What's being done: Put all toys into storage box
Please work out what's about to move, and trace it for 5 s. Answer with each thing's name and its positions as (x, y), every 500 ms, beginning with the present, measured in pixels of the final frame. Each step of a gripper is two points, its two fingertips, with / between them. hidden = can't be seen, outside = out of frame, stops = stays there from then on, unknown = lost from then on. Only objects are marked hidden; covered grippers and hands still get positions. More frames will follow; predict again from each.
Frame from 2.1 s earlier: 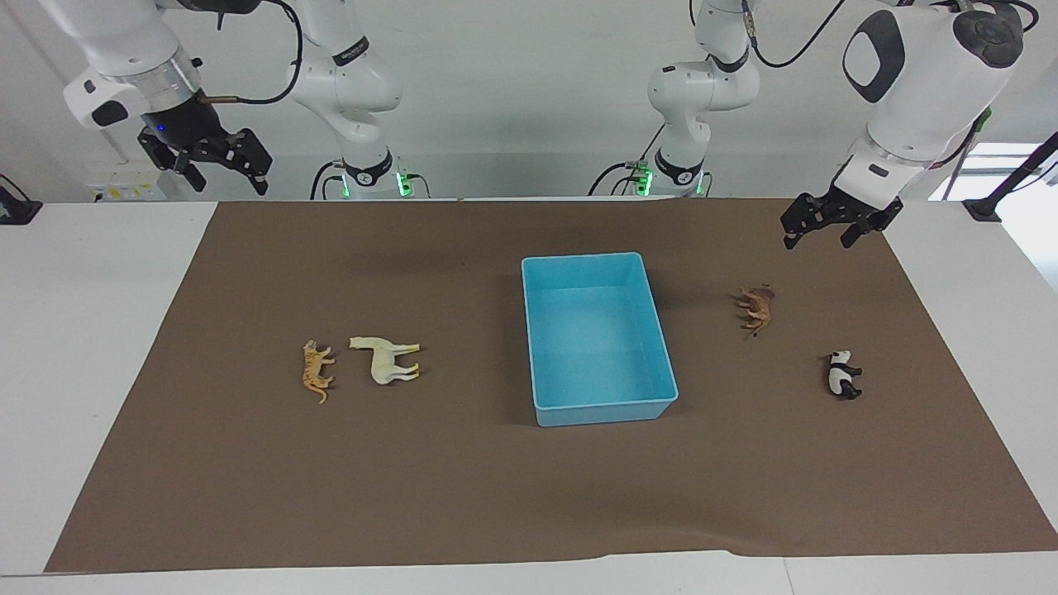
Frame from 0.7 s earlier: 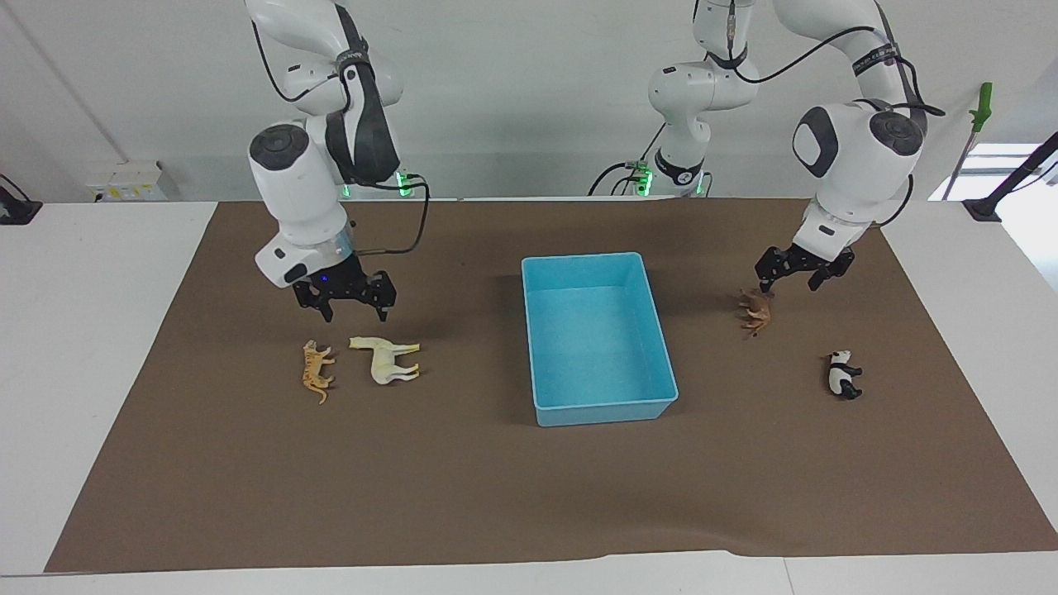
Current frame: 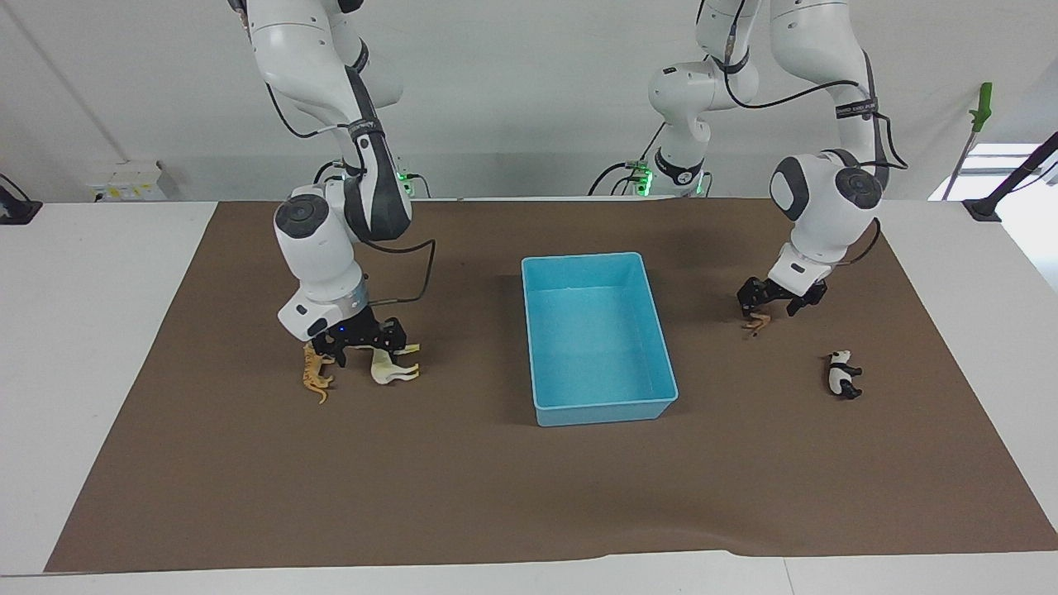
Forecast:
cream toy horse: (387, 359) (388, 362) (389, 362) (390, 364) (391, 361) (391, 342) (461, 328) (604, 323) (580, 354) stops
brown toy lion: (756, 309) (756, 309) (758, 313) (761, 315) (645, 300) (604, 326) stops
robot's left gripper: (747, 316)/(789, 314) (738, 312)/(779, 312) (745, 315)/(767, 315) (761, 317)/(775, 315) (634, 296)/(648, 291) (608, 299)/(632, 290) (730, 320)/(770, 306) (847, 353)/(895, 345) (837, 360)/(883, 354) (826, 362)/(868, 355) (826, 366)/(857, 361)
robot's right gripper: (344, 365)/(392, 362) (362, 376)/(408, 371) (366, 373)/(411, 368) (372, 372)/(405, 369) (378, 372)/(399, 370) (365, 342)/(388, 340) (453, 315)/(476, 313) (583, 329)/(604, 327) (565, 337)/(602, 339) (460, 327)/(518, 333) (263, 383)/(322, 384)

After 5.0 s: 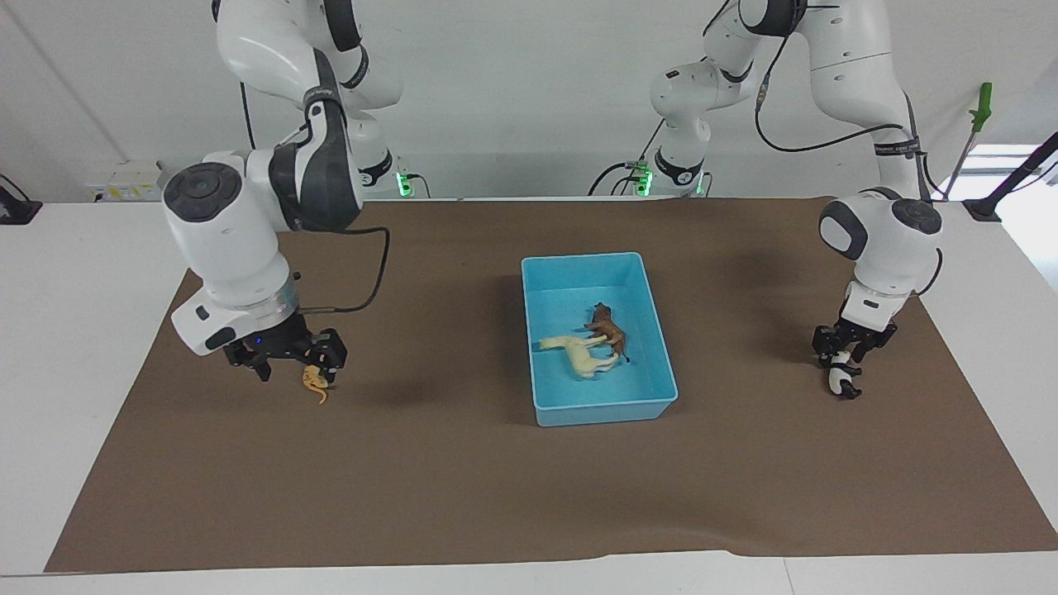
orange toy tiger: (316, 370) (316, 375) (316, 377) (315, 379) (316, 381) (349, 370) (480, 326) (589, 332) (603, 342) stops
black and white toy panda: (843, 375) (848, 380) (840, 385) (718, 339) (620, 320) (591, 312) stops
robot's left gripper: (826, 366)/(857, 361) (829, 368)/(846, 365) (816, 370)/(833, 366) (683, 316)/(699, 309) (600, 311)/(618, 304) (656, 301)/(695, 283) (744, 236)/(794, 226) (750, 228)/(802, 222) (751, 227)/(803, 224) stops
robot's right gripper: (269, 377)/(328, 379) (285, 379)/(334, 378) (292, 377)/(340, 374) (295, 381)/(328, 378) (302, 385)/(318, 383) (319, 376)/(335, 375) (486, 314)/(504, 314) (598, 329)/(614, 329) (582, 344)/(611, 345) (517, 330)/(571, 337) (331, 327)/(400, 326)

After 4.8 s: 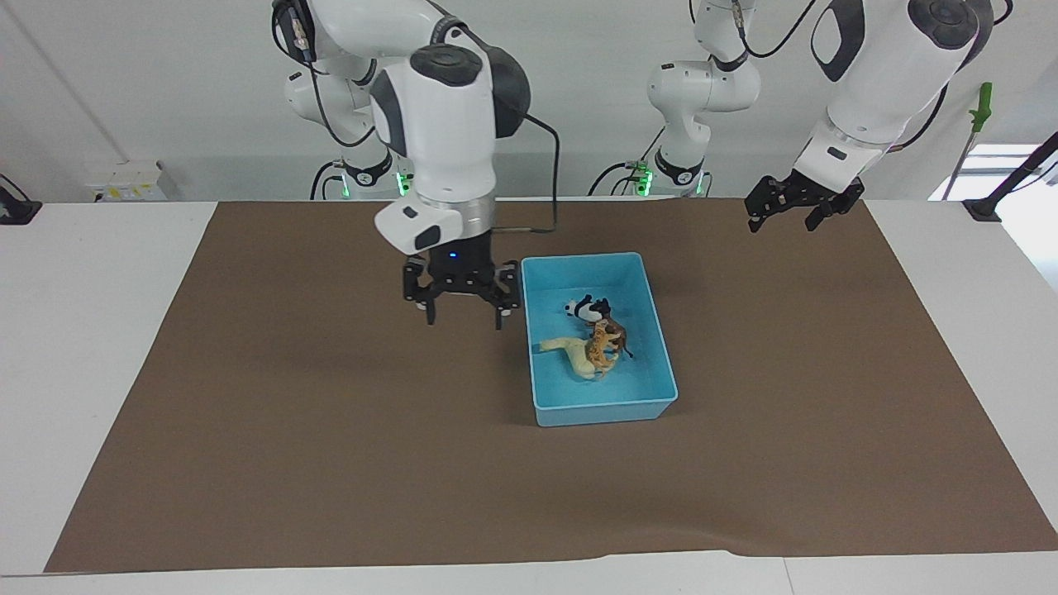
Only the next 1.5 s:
robot's right gripper: (434, 322)/(495, 327) (230, 306)/(304, 301) (157, 210)/(232, 210) (166, 196)/(233, 195)

